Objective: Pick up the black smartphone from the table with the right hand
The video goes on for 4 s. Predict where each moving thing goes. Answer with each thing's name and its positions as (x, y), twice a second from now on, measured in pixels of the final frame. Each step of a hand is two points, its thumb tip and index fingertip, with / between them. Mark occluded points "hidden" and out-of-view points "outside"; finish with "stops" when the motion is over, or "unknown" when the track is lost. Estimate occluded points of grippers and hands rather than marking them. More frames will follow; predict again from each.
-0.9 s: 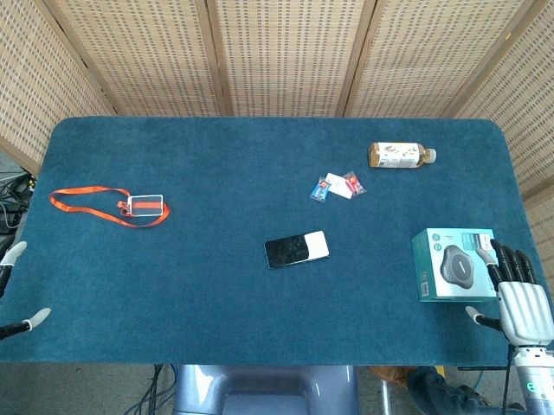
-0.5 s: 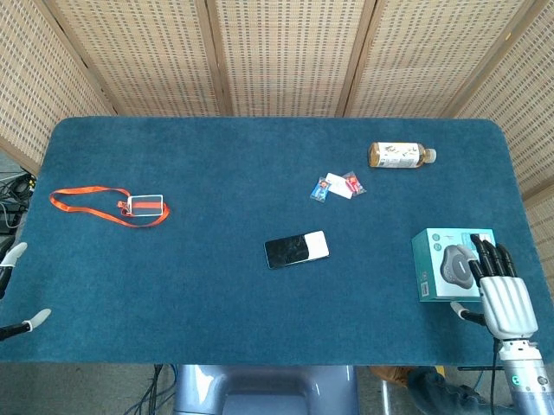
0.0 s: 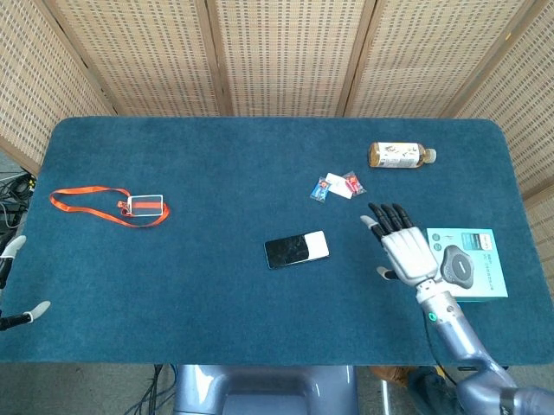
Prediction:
black smartphone with light blue back: (297, 250) (297, 250) (297, 250) (297, 250) (297, 250) (290, 233) (282, 229) (278, 227) (278, 227)
left robot hand: (49, 303)/(25, 237) (47, 296)/(22, 231) (46, 295)/(21, 230) (45, 294)/(19, 230) (44, 294)/(18, 230) (42, 293)/(15, 228) (40, 291)/(13, 227) (41, 291)/(15, 227) (45, 294)/(20, 228)
right robot hand: (378, 269)/(362, 217) (322, 271)/(297, 229) (313, 265)/(290, 231) (306, 262)/(285, 234) (304, 259)/(284, 235) (293, 238)/(280, 226) (275, 226)/(259, 205) (279, 223)/(260, 187) (301, 227)/(280, 180)

